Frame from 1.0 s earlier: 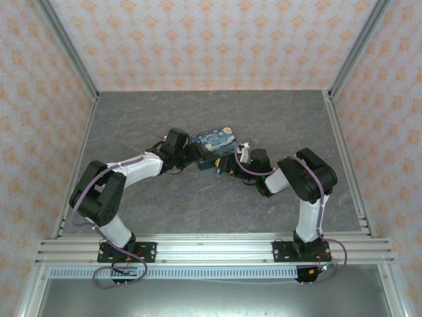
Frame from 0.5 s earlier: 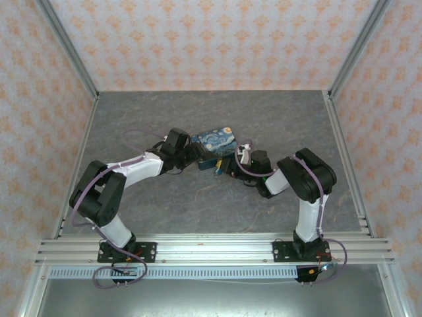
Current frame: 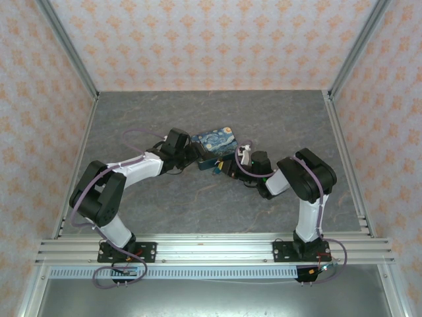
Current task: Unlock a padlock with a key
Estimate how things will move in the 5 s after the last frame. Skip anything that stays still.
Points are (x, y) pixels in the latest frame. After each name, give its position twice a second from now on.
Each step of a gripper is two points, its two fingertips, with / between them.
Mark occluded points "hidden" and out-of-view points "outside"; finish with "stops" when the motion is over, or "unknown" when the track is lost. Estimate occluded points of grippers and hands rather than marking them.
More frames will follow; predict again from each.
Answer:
small blue padlock with key: (218, 168) (219, 167) (222, 165) (230, 170) (240, 179) (248, 190) stops
robot's left gripper: (192, 159)/(203, 152) (192, 159)/(203, 152) (192, 161)/(203, 153) (189, 162)/(202, 154) (172, 153)/(191, 144) (153, 154)/(175, 146) (141, 152)/(165, 146) (118, 154)/(144, 149) (111, 158)/(136, 152) (125, 152)/(148, 150) (128, 145)/(151, 144)
robot's right gripper: (218, 166)/(219, 166) (220, 166)/(220, 166) (225, 163)/(225, 163) (231, 162)/(231, 162) (241, 171)/(241, 171) (248, 186)/(249, 186) (255, 163)/(268, 163) (291, 148)/(315, 152) (286, 151)/(309, 153) (284, 146)/(306, 147) (284, 146)/(306, 147)

